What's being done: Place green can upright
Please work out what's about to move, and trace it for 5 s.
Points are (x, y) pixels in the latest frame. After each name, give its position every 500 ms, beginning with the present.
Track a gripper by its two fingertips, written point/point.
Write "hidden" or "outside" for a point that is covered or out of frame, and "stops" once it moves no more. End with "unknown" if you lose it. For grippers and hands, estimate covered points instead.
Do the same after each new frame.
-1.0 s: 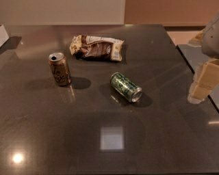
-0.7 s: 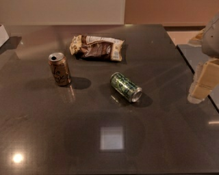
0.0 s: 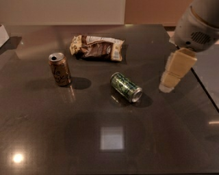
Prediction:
green can: (126, 87) (126, 87) (126, 87) (126, 87) (126, 87) (126, 87) (127, 86) (130, 82) (134, 72) (137, 63) (139, 59)
robot gripper: (165, 90)/(170, 42) (139, 82)/(157, 44) (117, 78)/(144, 50) (106, 82)/(140, 58) (104, 88)/(140, 66) (105, 92)/(140, 73) (113, 90)/(136, 77) (120, 85)/(134, 75) (124, 74)/(135, 65) (128, 64)/(136, 57) (132, 60)/(138, 52)

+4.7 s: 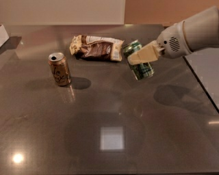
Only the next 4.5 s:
green can: (138, 60) (139, 59) (138, 62) (136, 67) (135, 69) (134, 70) (134, 71) (133, 72) (133, 73) (132, 74)
robot gripper: (130, 61)/(137, 54) (133, 60)/(138, 52) (134, 65)/(138, 55) (132, 72)/(137, 60) (131, 74)/(137, 63) (130, 75)/(136, 64) (130, 76)/(136, 65) (130, 76)/(135, 66) stops

